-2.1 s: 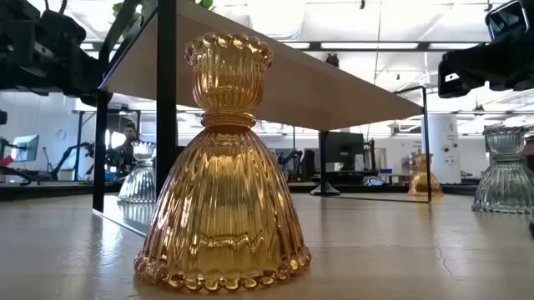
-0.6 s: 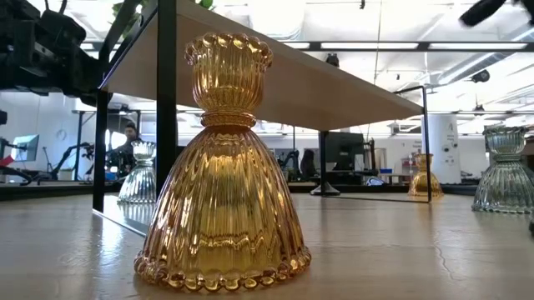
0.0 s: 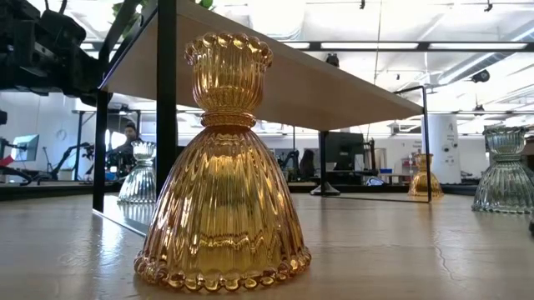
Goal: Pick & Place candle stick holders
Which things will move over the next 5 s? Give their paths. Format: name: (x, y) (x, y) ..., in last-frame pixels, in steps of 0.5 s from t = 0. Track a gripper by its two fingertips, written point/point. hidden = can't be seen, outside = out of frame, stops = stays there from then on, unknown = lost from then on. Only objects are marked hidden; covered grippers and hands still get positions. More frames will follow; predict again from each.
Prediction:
amber glass candlestick holder: (425, 176) (425, 176) (425, 176) (425, 176) (425, 176) (424, 176) (422, 176) (420, 176) (419, 175) (417, 148) (393, 85)
robot's right gripper: outside (421, 46)/(421, 46) (421, 87)/(421, 87) (415, 121)/(415, 121) (402, 140)/(412, 139) (415, 156)/(428, 152) (413, 157)/(420, 155) (410, 156)/(416, 154) (409, 168)/(413, 166) (424, 147)/(424, 147) (394, 56)/(394, 56)

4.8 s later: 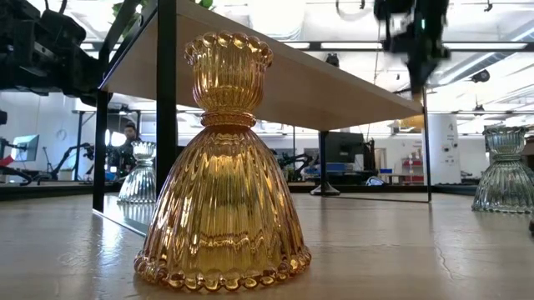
amber glass candlestick holder: (415, 109) (360, 48) (349, 61) (337, 75) (330, 83) hidden hidden hidden hidden hidden hidden
robot's right gripper: (413, 94)/(413, 94) (365, 30)/(365, 30) (326, 37)/(325, 38) (326, 58)/(325, 58) (325, 71)/(324, 71) (327, 77)/(326, 77) (327, 81)/(326, 81) (324, 81)/(321, 81) (321, 80)/(317, 81) (325, 72)/(318, 73) (323, 0)/(320, 4)

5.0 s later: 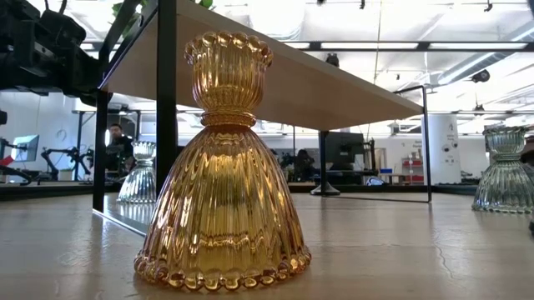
amber glass candlestick holder: hidden hidden hidden hidden hidden hidden hidden (532, 88) (464, 56) (394, 52) (357, 71)
robot's right gripper: (323, 0)/(320, 4) outside outside outside outside outside outside outside (465, 1)/(465, 1) (396, 31)/(396, 31) (352, 51)/(353, 52)

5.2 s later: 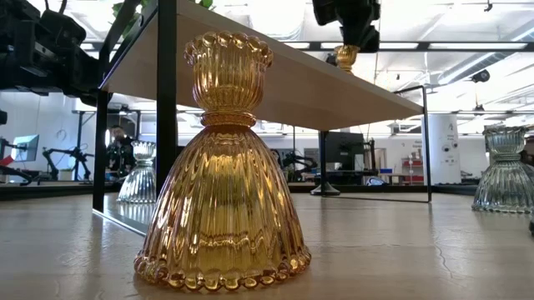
robot's left gripper: (133, 76)/(132, 75) (133, 76)/(132, 75) (133, 76)/(132, 75) (133, 76)/(132, 75) (133, 76)/(132, 75) (133, 76)/(132, 75) (133, 76)/(132, 75) (133, 76)/(132, 75) (133, 76)/(132, 75) (136, 69)/(135, 68) outside
robot's right gripper: (346, 56)/(346, 56) (344, 57)/(344, 57) (343, 60)/(343, 61) (342, 62)/(342, 62) (340, 65)/(342, 70) (339, 62)/(341, 69) (334, 60)/(335, 67) (335, 32)/(337, 41) outside outside outside

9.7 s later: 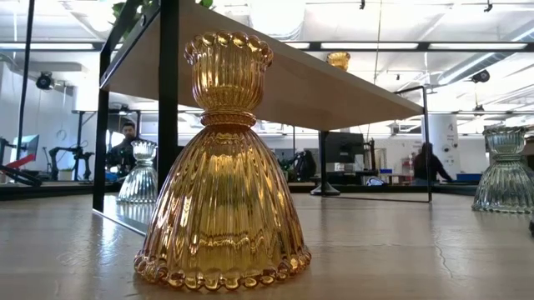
amber glass candlestick holder: (224, 167) (224, 167) (224, 167) (224, 167) (224, 167) (235, 167) (254, 167) (289, 156) (343, 47) (351, 4) hidden

